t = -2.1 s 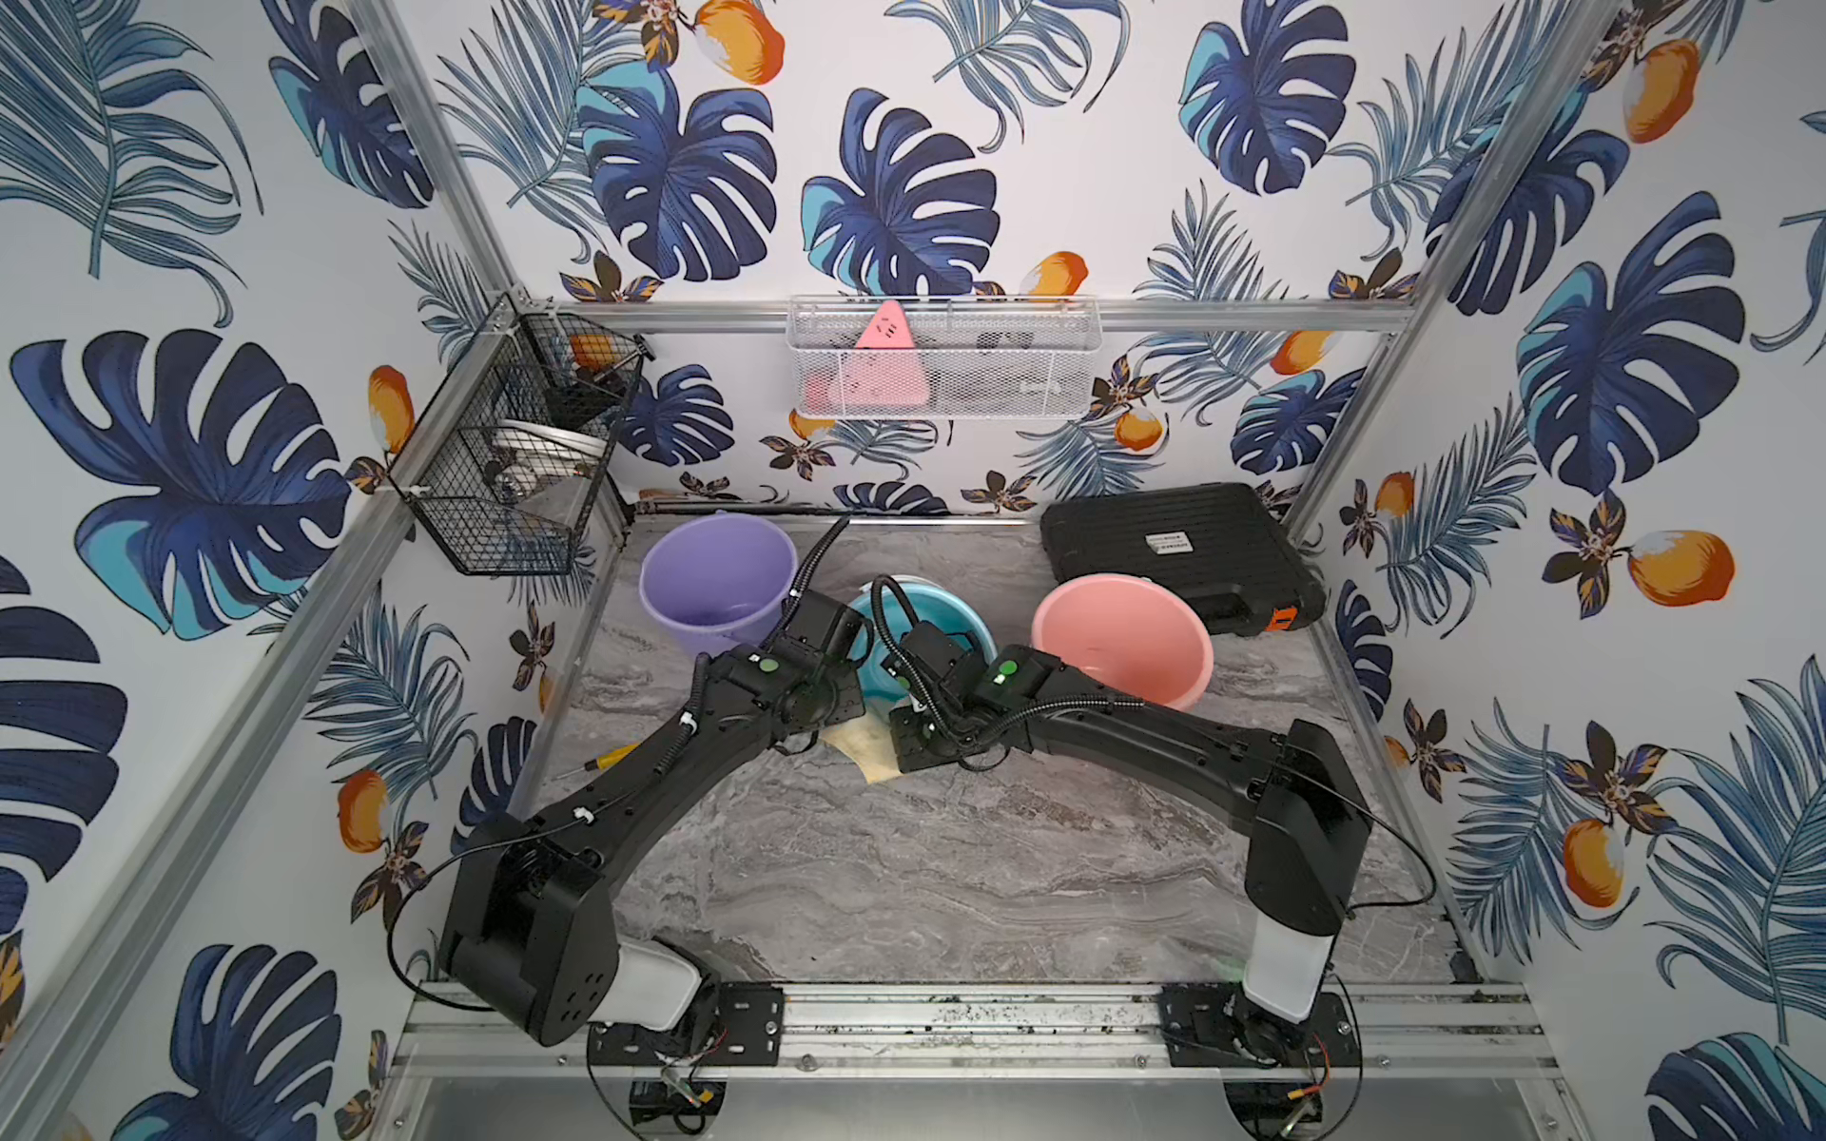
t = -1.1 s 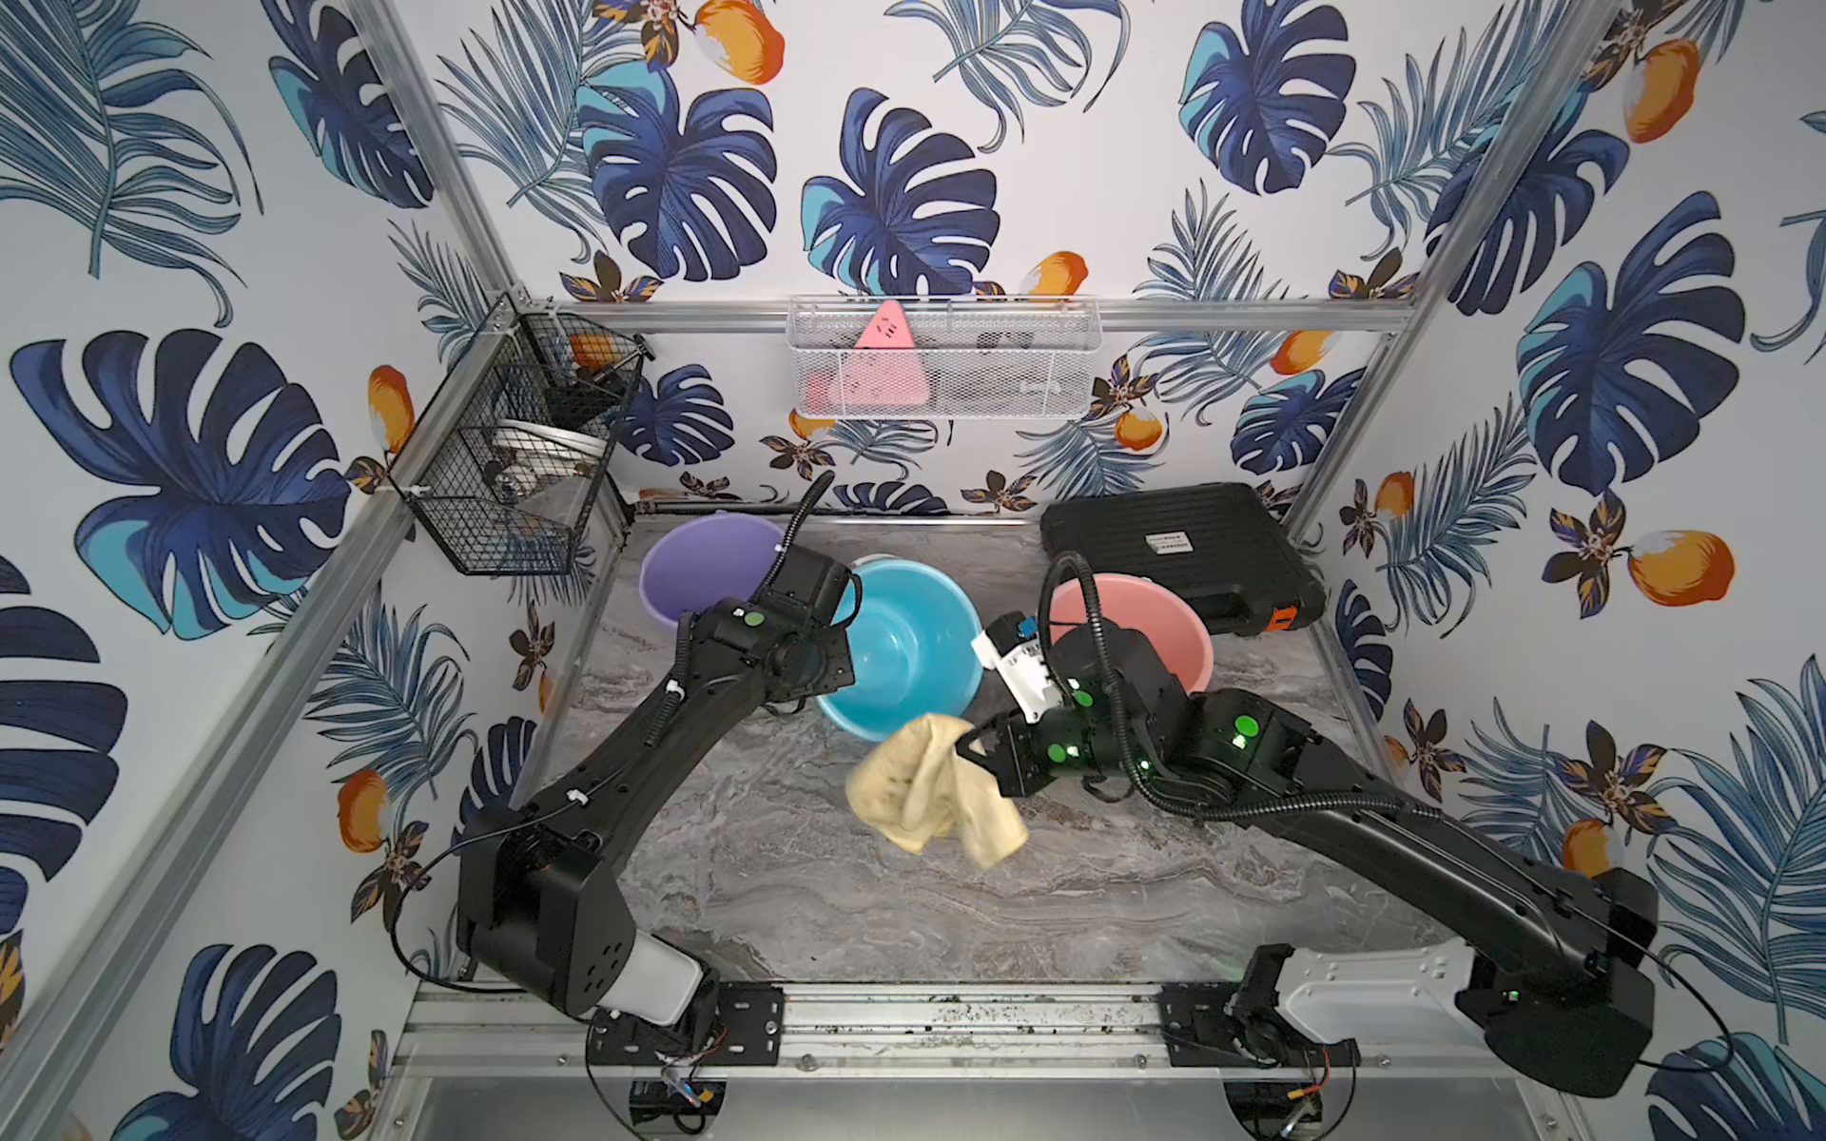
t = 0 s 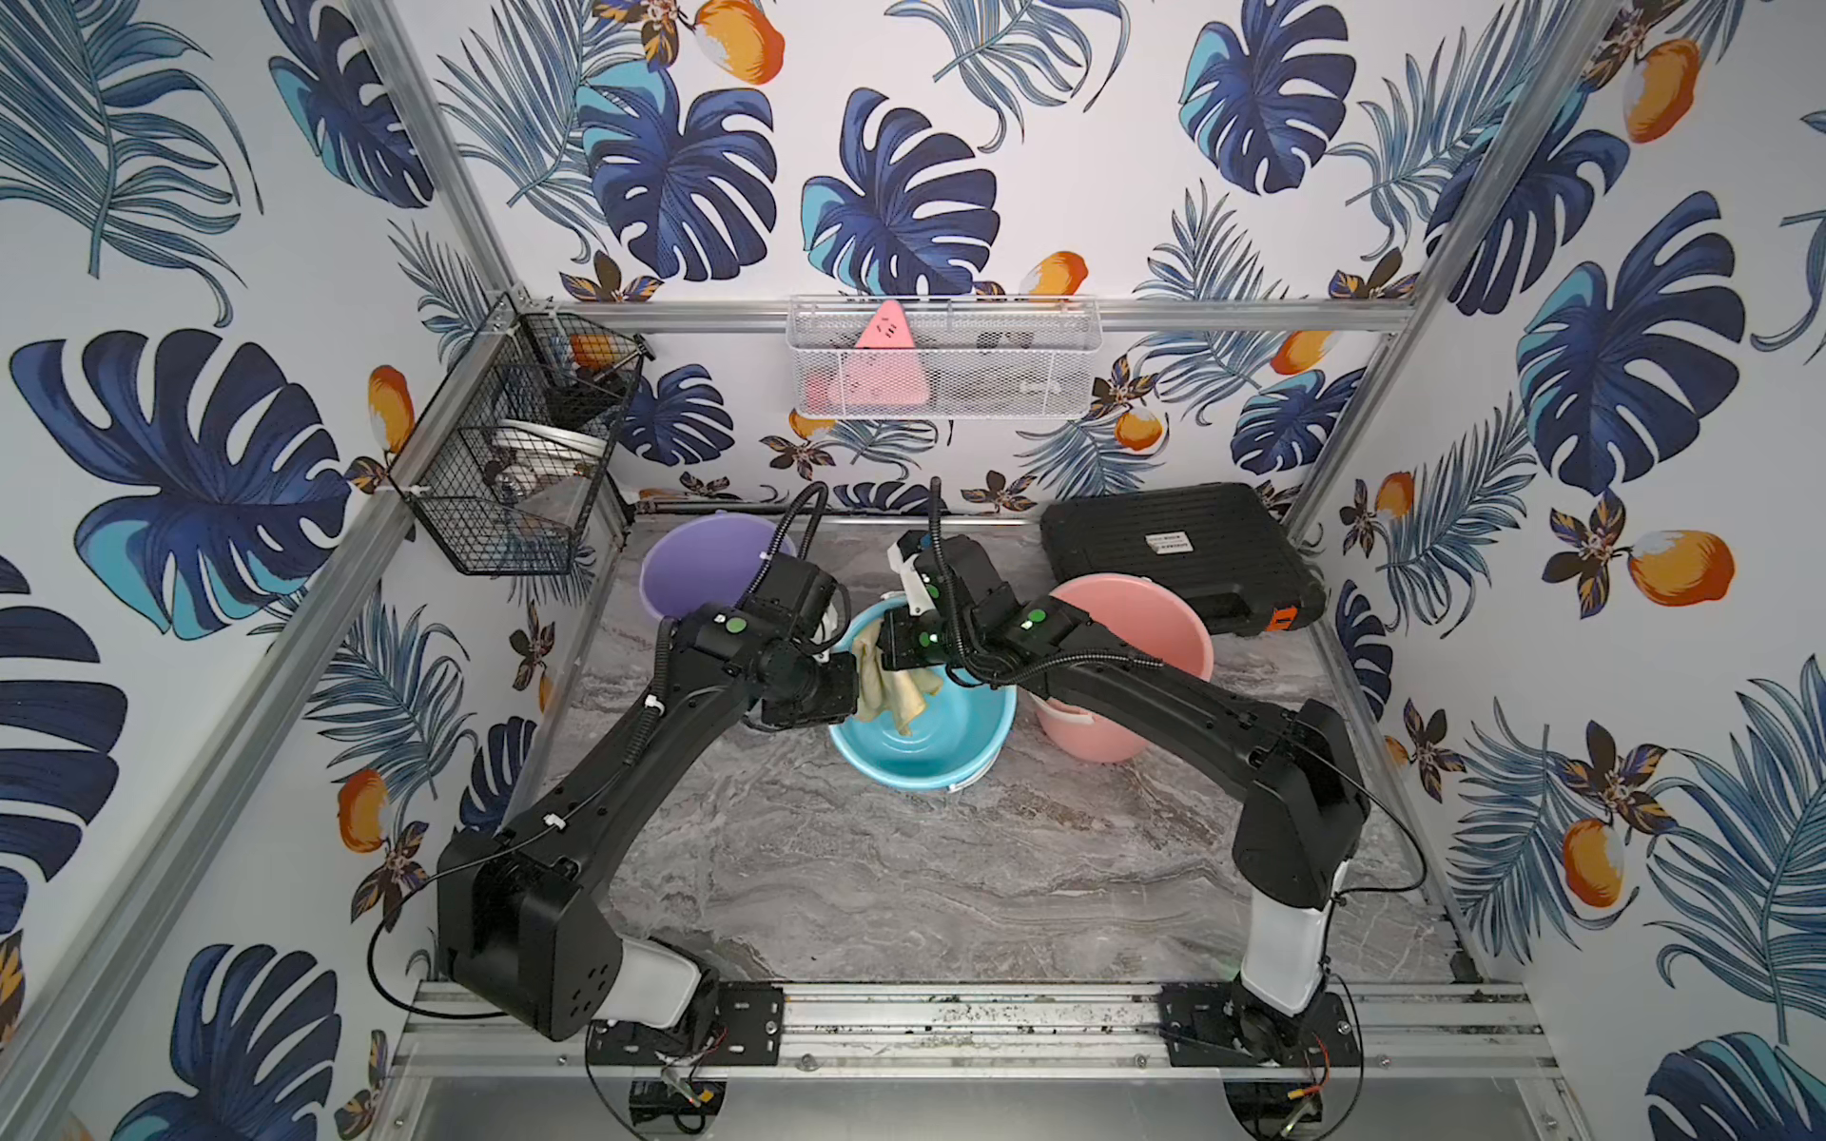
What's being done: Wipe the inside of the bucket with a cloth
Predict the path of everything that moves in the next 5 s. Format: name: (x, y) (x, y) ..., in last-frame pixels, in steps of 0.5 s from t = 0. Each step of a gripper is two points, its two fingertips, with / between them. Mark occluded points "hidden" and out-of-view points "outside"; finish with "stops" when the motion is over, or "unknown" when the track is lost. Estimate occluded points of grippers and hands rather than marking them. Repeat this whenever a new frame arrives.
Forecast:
blue bucket: (922, 696) (916, 693) (916, 687) (911, 690) (914, 680) (917, 673) (907, 673) (884, 666) stops
yellow cloth: (890, 679) (893, 725) (885, 682) (891, 716) (901, 702) (904, 667) (879, 682) (867, 656) (887, 673) (919, 716) (933, 725)
robot's left gripper: (844, 710)/(852, 709) (840, 702)/(848, 701) (840, 700)/(848, 699) (831, 706)/(839, 705) (834, 696)/(841, 694) (840, 688)/(847, 686) (832, 687)/(840, 686) (795, 681)/(803, 679) stops
robot's right gripper: (870, 638)/(873, 637) (880, 695)/(882, 694) (887, 627)/(890, 627) (871, 701)/(873, 699) (909, 680)/(912, 679) (928, 608)/(932, 608) (846, 639)/(848, 638) (882, 595)/(885, 594) (941, 617)/(944, 616) (965, 683)/(969, 682) (1010, 744)/(1014, 743)

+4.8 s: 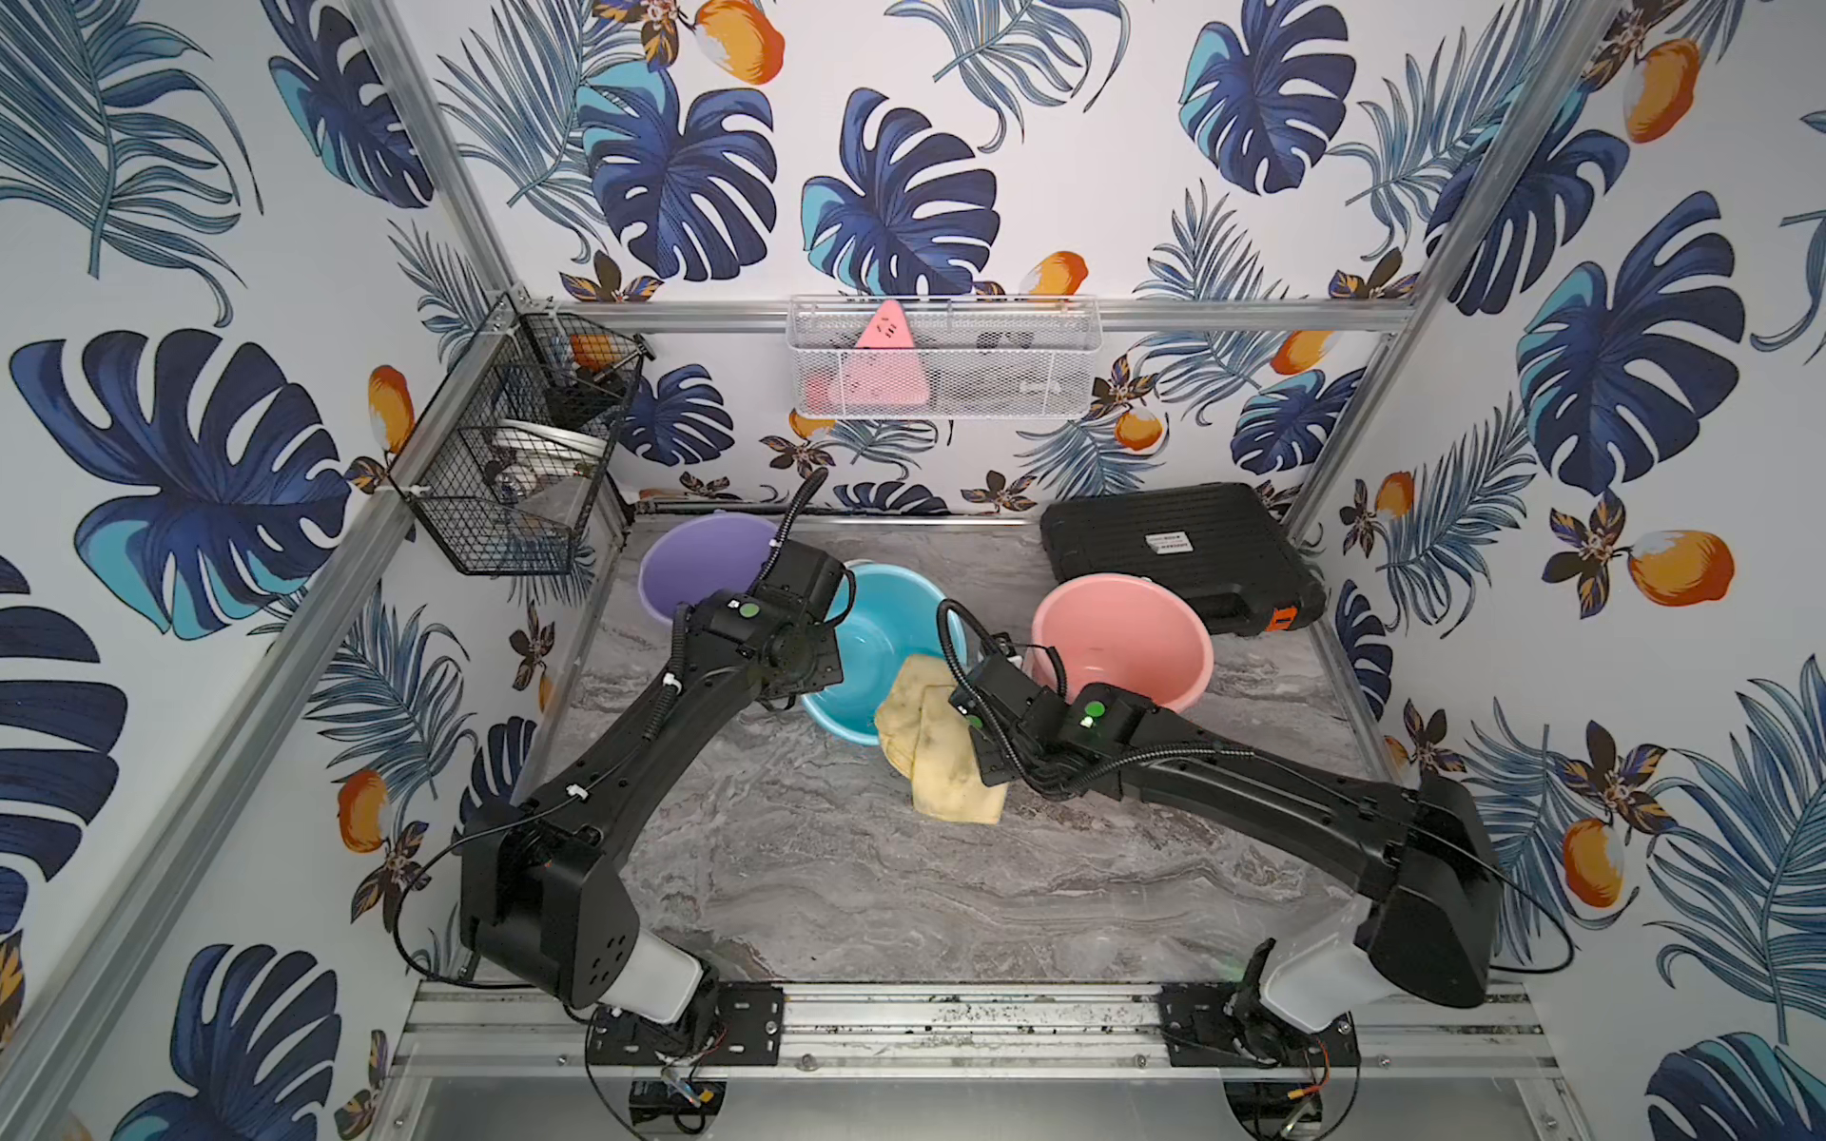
blue bucket: (885, 659) (894, 664) (905, 666) (919, 659) (924, 665) stops
yellow cloth: (939, 742) (924, 699) (913, 669) (910, 690) (924, 699) (913, 699) stops
robot's left gripper: (800, 672)/(808, 671) (807, 670)/(815, 668) (826, 680)/(834, 678) (840, 674)/(848, 672) (848, 680)/(855, 678) (850, 681)/(857, 679) (847, 691)/(854, 689) (847, 684)/(855, 682) (859, 682)/(866, 680) (868, 700)/(875, 698) (870, 699)/(877, 697)
robot's right gripper: (1000, 737)/(1003, 736) (990, 699)/(993, 698) (929, 630)/(932, 628) (924, 667)/(927, 665) (939, 668)/(941, 666) (938, 682)/(940, 681) (890, 714)/(892, 713) (934, 668)/(937, 667) (956, 646)/(958, 645) (933, 664)/(936, 663) (885, 680)/(887, 679)

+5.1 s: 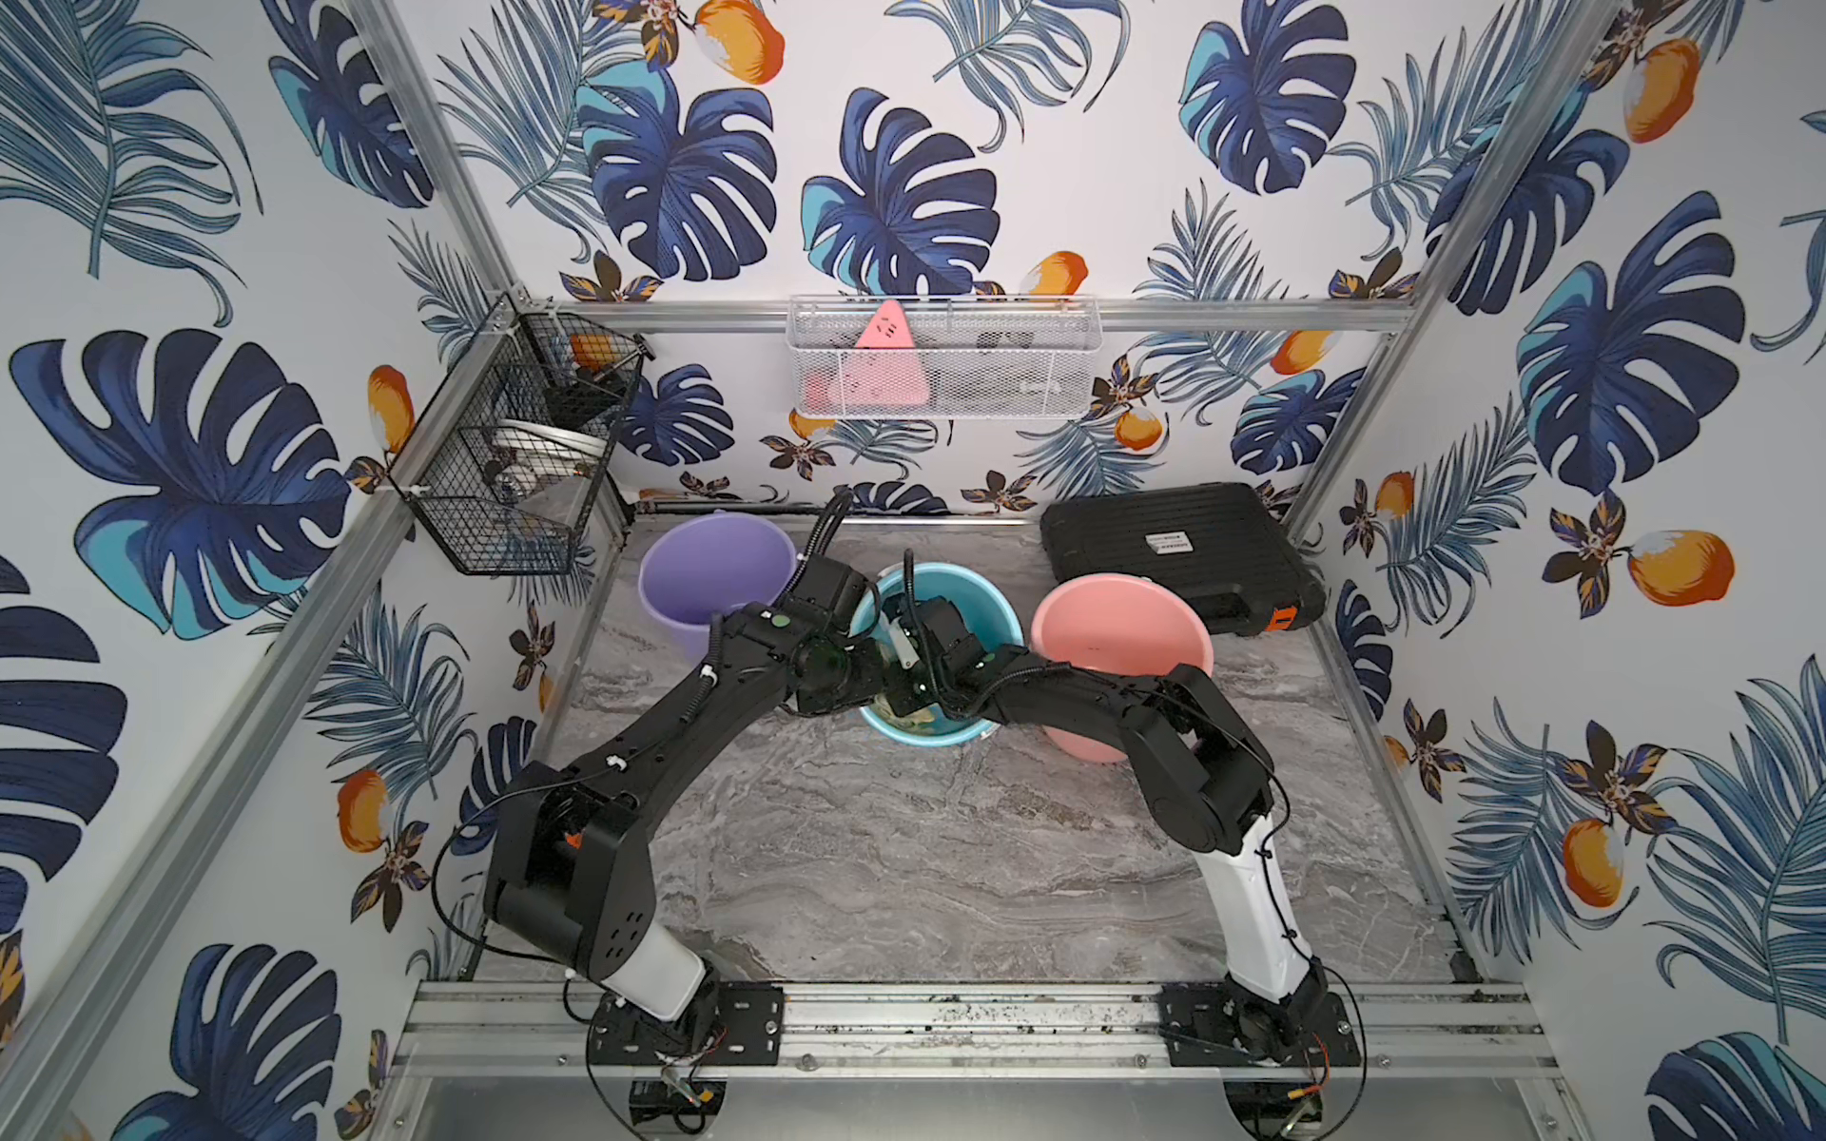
blue bucket: (936, 662) (939, 673) (950, 682) (948, 658) (947, 661) (934, 654) (930, 651) (928, 654) (923, 648) (911, 634) (902, 637)
yellow cloth: (904, 687) (910, 702) (910, 687) (923, 653) (919, 688) (913, 693) (932, 661) (913, 646) (903, 630) (903, 636) (883, 672)
robot's left gripper: (869, 698)/(876, 696) (863, 698)/(871, 696) (874, 707)/(882, 705) (873, 683)/(880, 681) (868, 677)/(876, 675) (856, 671)/(864, 669) (856, 667)/(863, 665) (852, 671)/(860, 669) (852, 674)/(859, 672) (830, 649)/(838, 647) (824, 653)/(832, 651)
robot's right gripper: (883, 683)/(886, 682) (903, 678)/(905, 676) (906, 631)/(909, 630) (967, 593)/(971, 592) (970, 642)/(973, 641) (944, 683)/(946, 682) (984, 623)/(987, 623) (944, 593)/(946, 592) (924, 586)/(926, 585) (968, 603)/(971, 602) (901, 679)/(904, 678)

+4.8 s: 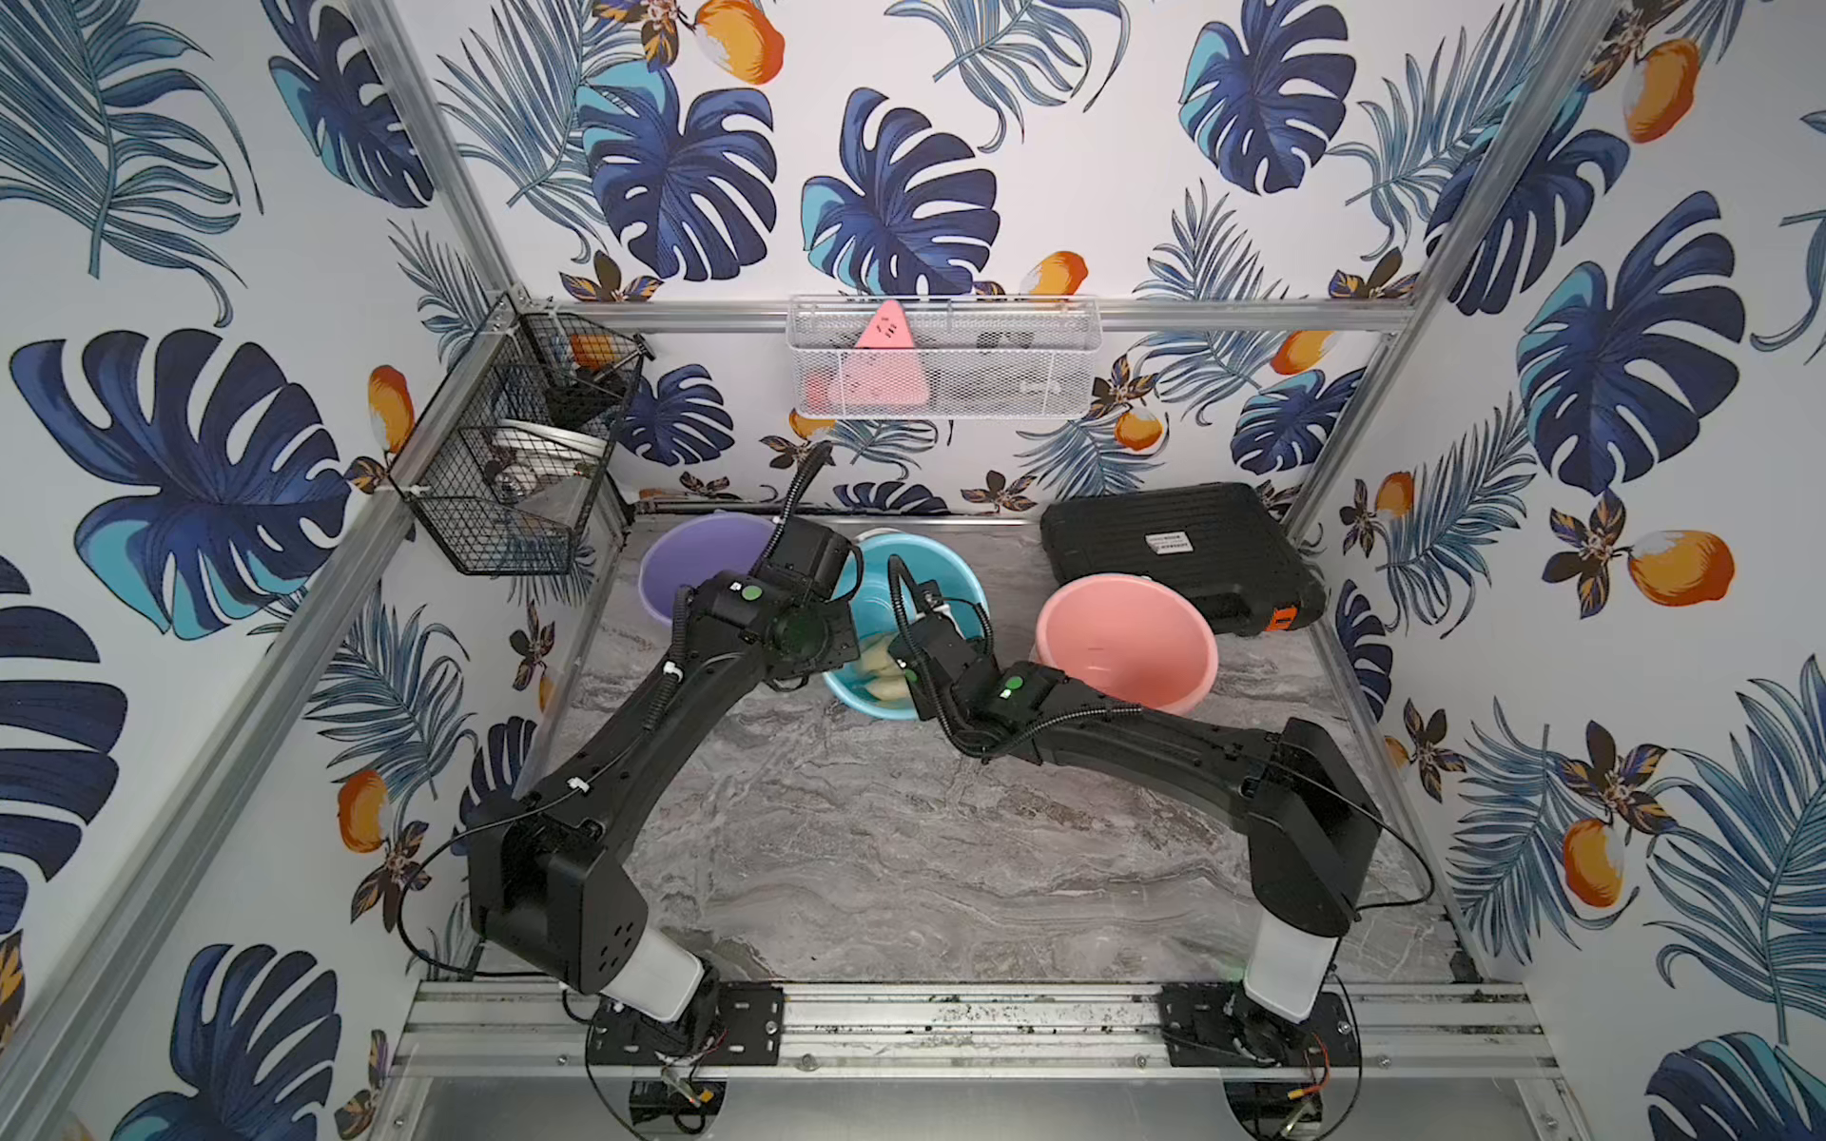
yellow cloth: (887, 670) (875, 675) (896, 679) (924, 619) (922, 615) (915, 631) (901, 664) (908, 663) (931, 634) (923, 624) (930, 612)
robot's right gripper: (938, 657)/(941, 655) (874, 695)/(877, 693) (934, 688)/(937, 687) (956, 590)/(959, 590) (925, 579)/(929, 578) (978, 593)/(980, 592) (948, 670)/(951, 670) (931, 676)/(933, 676) (975, 615)/(978, 614) (933, 572)/(936, 571) (955, 568)/(958, 567)

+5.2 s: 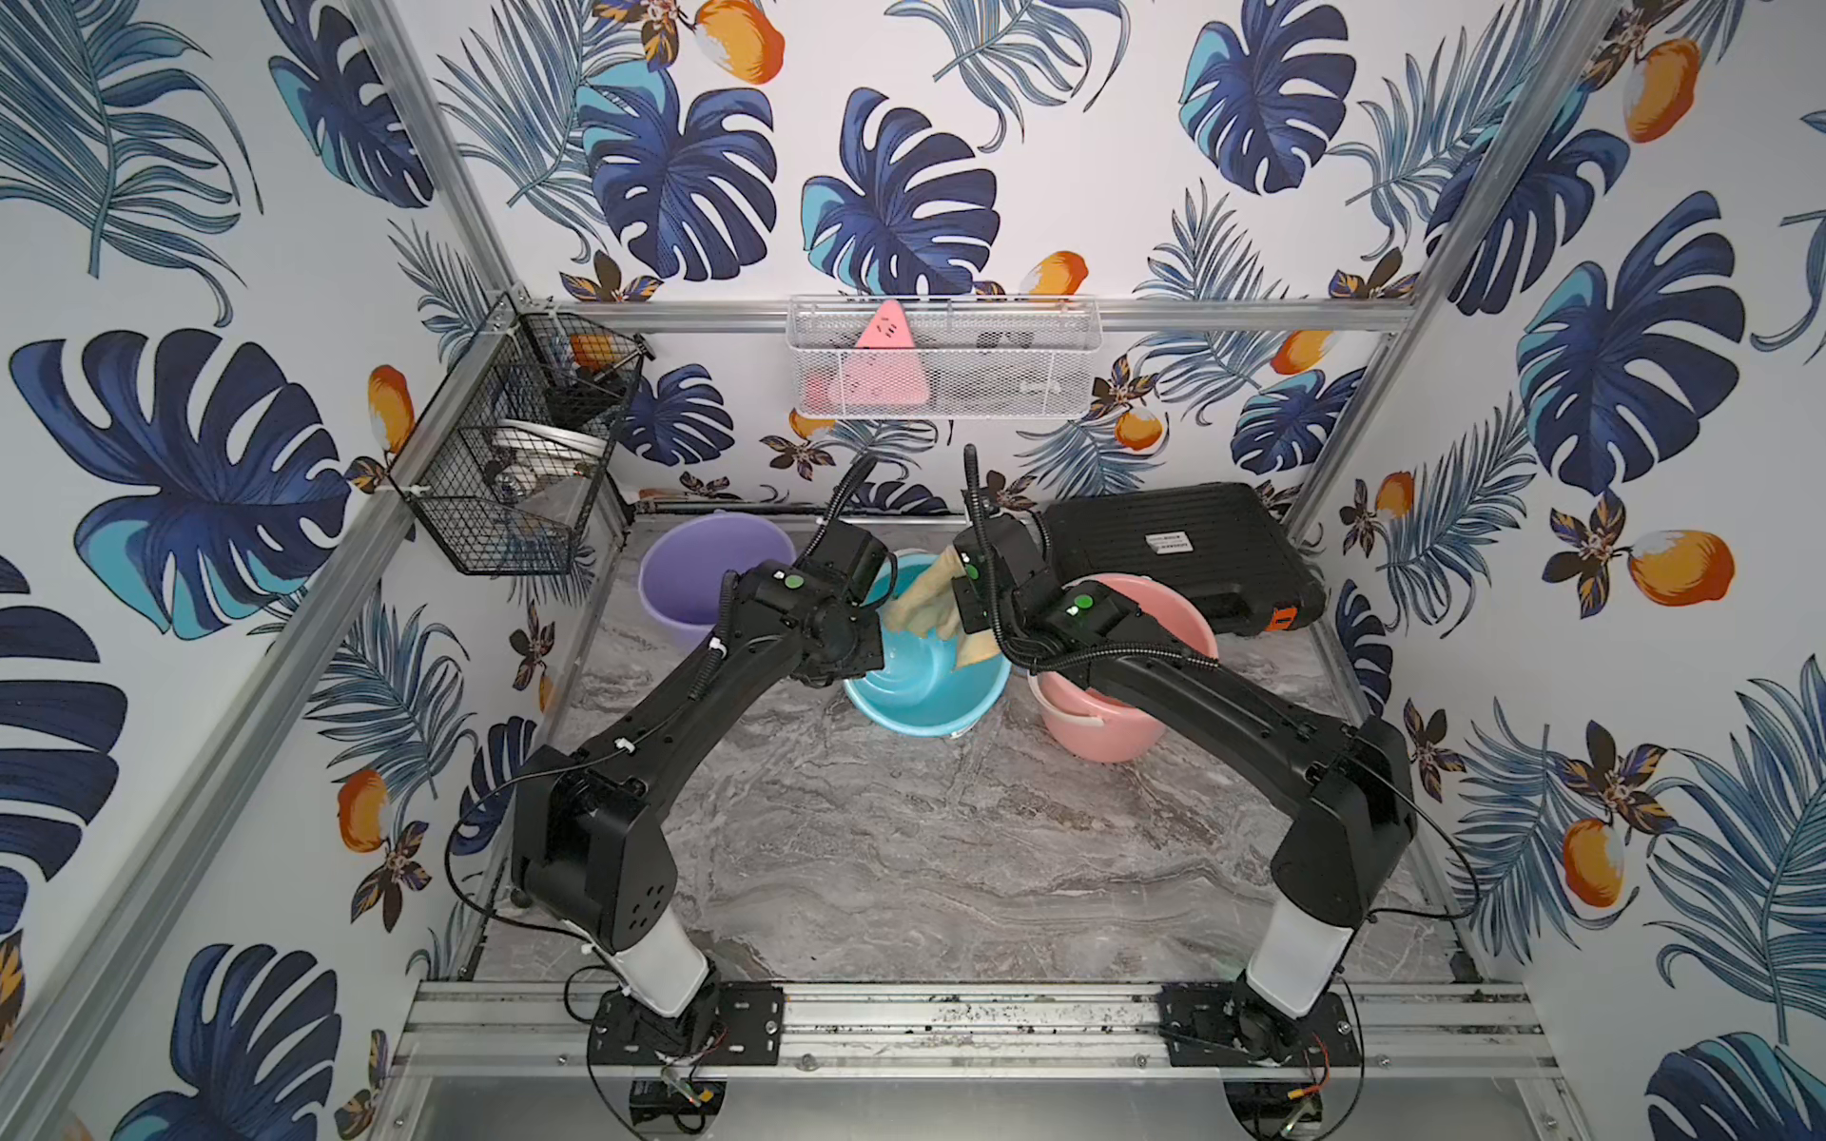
yellow cloth: (939, 605) (941, 682) (1021, 796) (972, 710) (946, 686) (945, 692) (941, 694) (925, 702) (928, 698) (923, 690) (915, 683)
robot's left gripper: (846, 662)/(854, 661) (844, 649)/(852, 648) (843, 640)/(851, 638) (857, 652)/(864, 651) (867, 671)/(874, 669) (876, 684)/(883, 683) (877, 676)/(884, 674) (871, 689)/(879, 687) (879, 685)/(887, 683) (872, 693)/(879, 690) (870, 675)/(877, 672)
robot's right gripper: (984, 571)/(988, 570) (998, 672)/(1001, 671) (1053, 756)/(1056, 755) (1004, 671)/(1007, 670) (946, 639)/(949, 638) (948, 666)/(951, 664) (962, 670)/(964, 668) (896, 718)/(898, 717) (948, 668)/(950, 667) (922, 644)/(925, 643) (958, 636)/(961, 635)

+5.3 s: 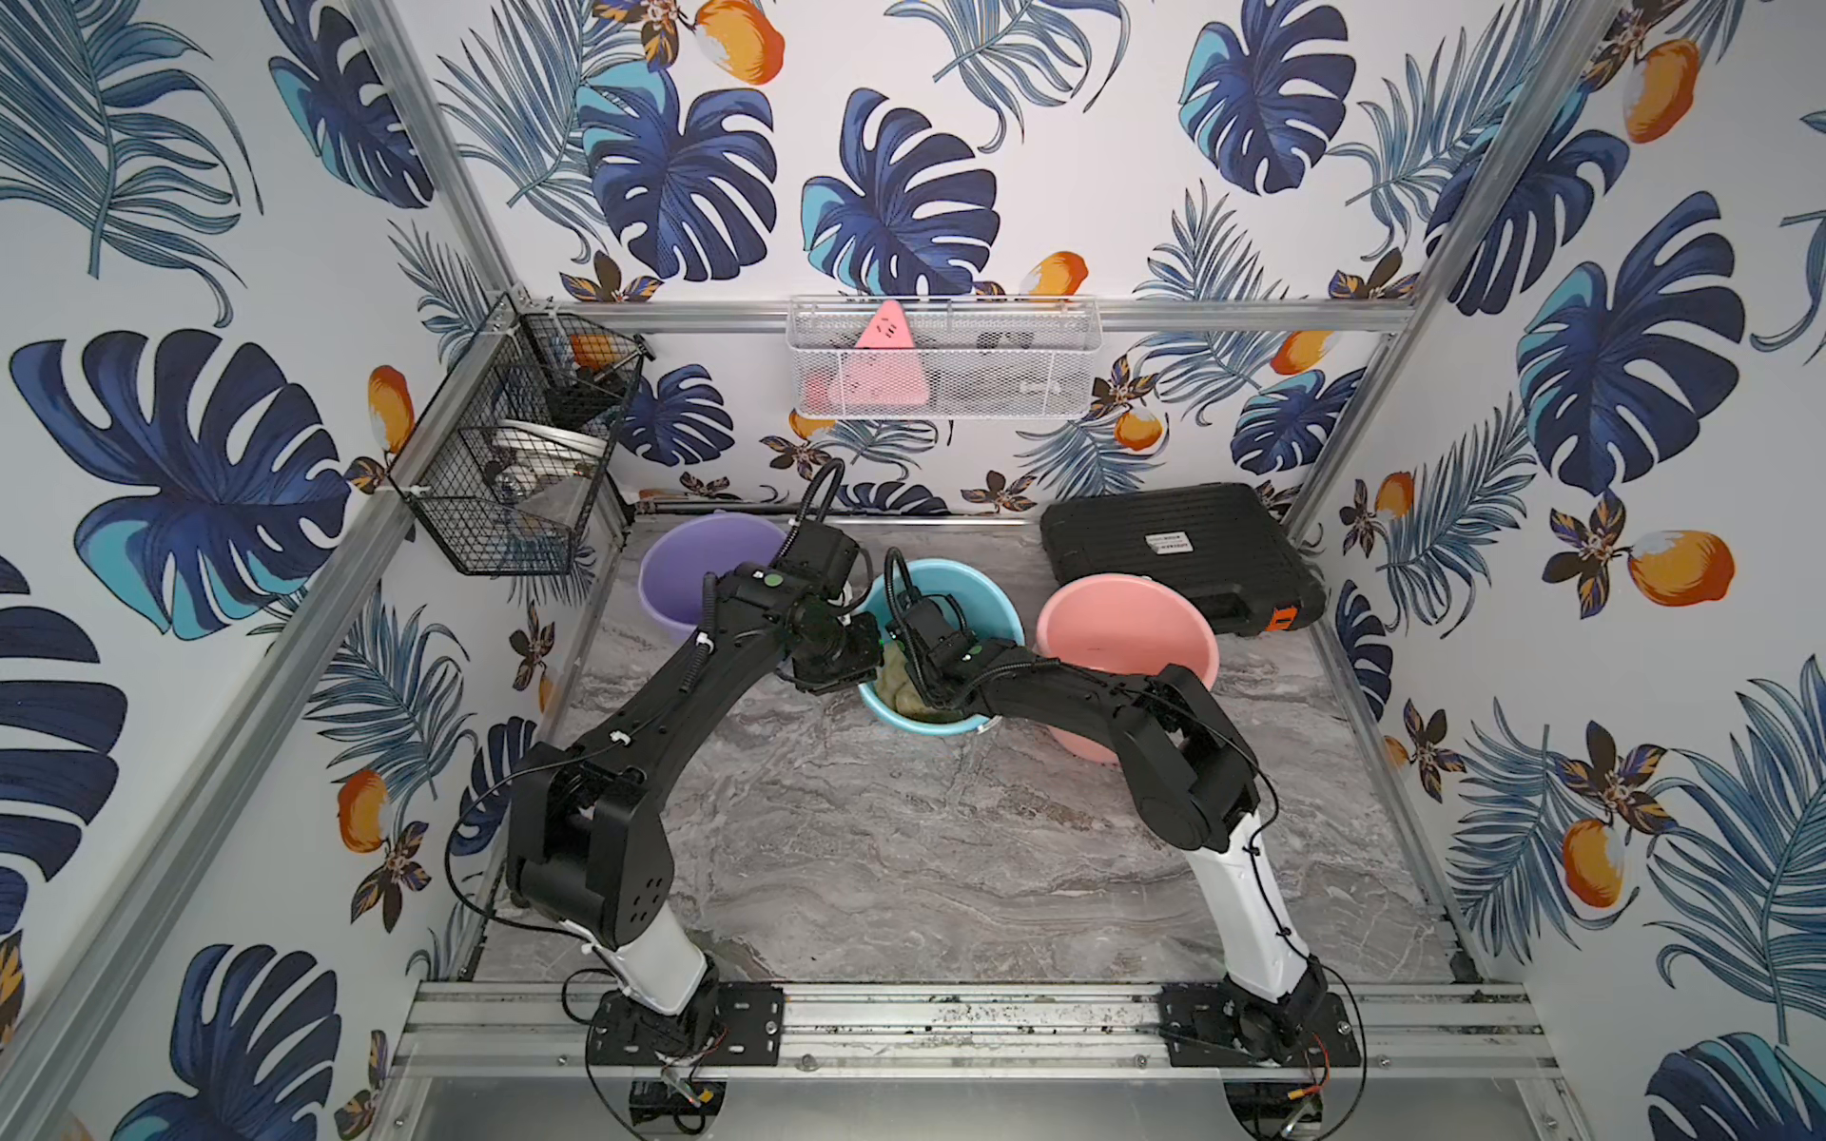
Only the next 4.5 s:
blue bucket: (936, 653) (930, 650) (932, 666) (941, 670) (936, 662) (927, 653) (916, 639) (914, 631) (908, 622) (920, 605)
yellow cloth: (910, 679) (899, 676) (901, 692) (904, 675) (896, 663) (887, 650) (910, 605) (924, 633) (973, 655) (1034, 677)
robot's left gripper: (870, 677)/(876, 675) (868, 682)/(875, 680) (861, 695)/(867, 693) (871, 693)/(877, 690) (864, 685)/(871, 683) (854, 679)/(861, 677) (844, 665)/(850, 663) (842, 650)/(849, 647) stops
robot's right gripper: (947, 657)/(949, 655) (904, 671)/(906, 671) (883, 703)/(884, 702) (905, 644)/(908, 643) (885, 603)/(888, 602) (862, 611)/(865, 609) (932, 568)/(935, 568) (978, 595)/(981, 594) (1022, 624)/(1025, 624) (1076, 652)/(1079, 651)

